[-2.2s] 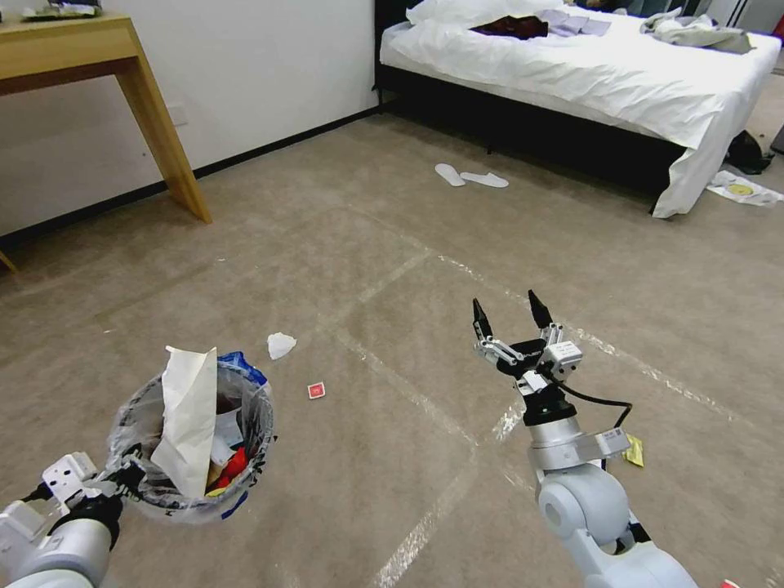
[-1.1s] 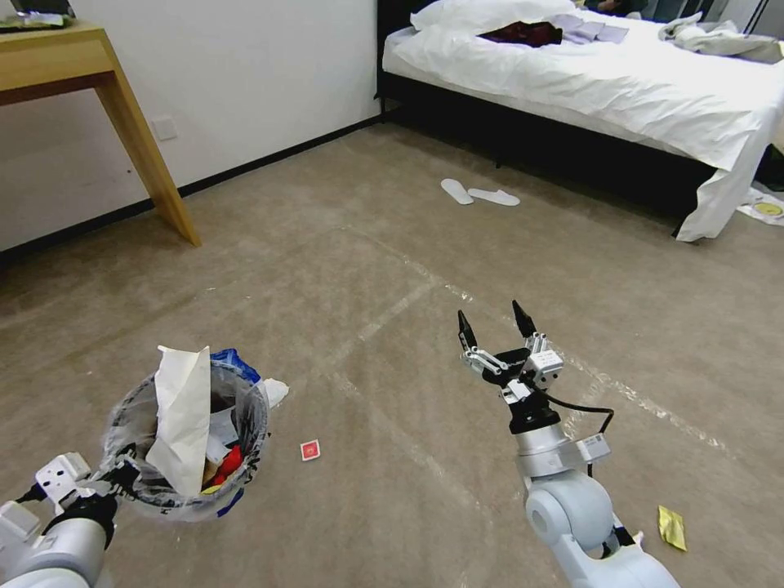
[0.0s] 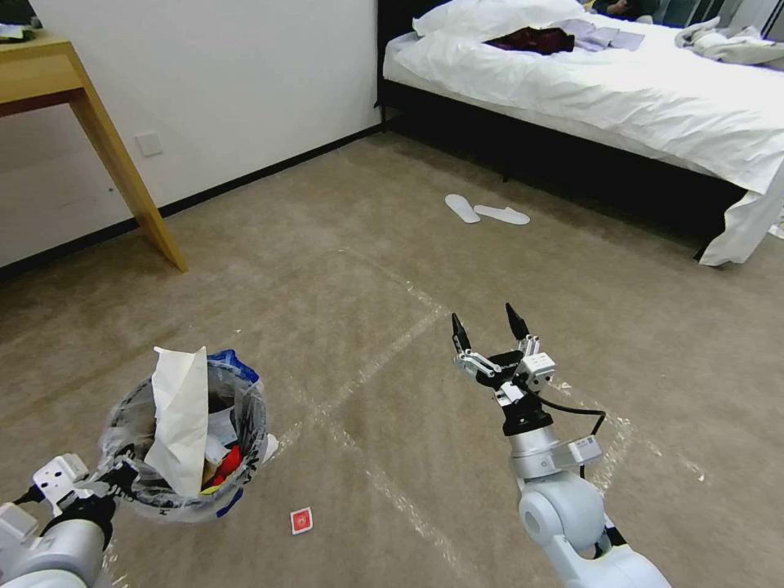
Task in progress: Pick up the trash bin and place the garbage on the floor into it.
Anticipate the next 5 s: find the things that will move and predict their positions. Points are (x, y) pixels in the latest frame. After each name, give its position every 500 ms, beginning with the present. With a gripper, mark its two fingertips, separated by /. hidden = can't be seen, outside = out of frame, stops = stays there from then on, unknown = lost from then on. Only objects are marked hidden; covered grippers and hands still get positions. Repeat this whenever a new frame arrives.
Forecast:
robot's right gripper: (509, 307)/(456, 317) (508, 307)/(455, 317) (505, 304)/(452, 314) (505, 298)/(452, 307) (505, 297)/(453, 306) (500, 295)/(448, 305) (497, 296)/(446, 306) stops

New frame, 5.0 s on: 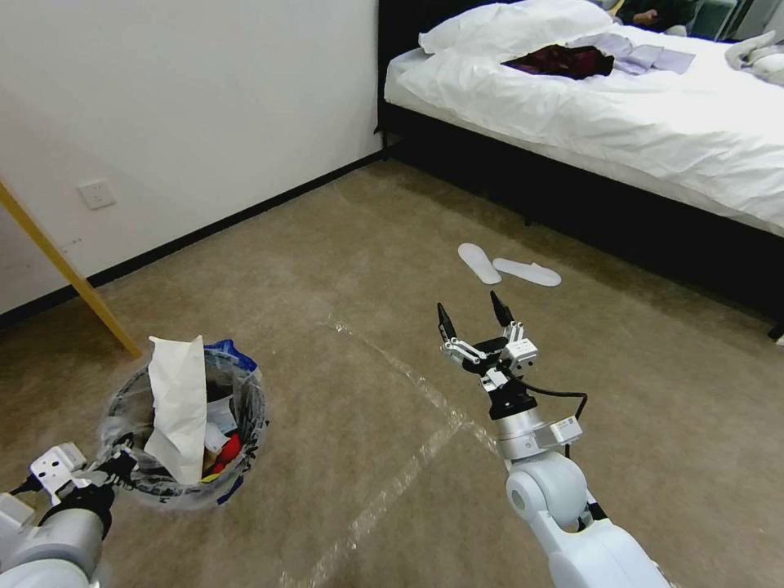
robot's right gripper: (494, 295)/(442, 306) (493, 295)/(441, 306) (494, 293)/(442, 305) (491, 294)/(439, 306) (488, 294)/(436, 305) (489, 294)/(437, 306) (488, 296)/(436, 308) (495, 300)/(442, 312) (498, 305)/(444, 316) (501, 304)/(447, 315) (543, 298)/(487, 304)

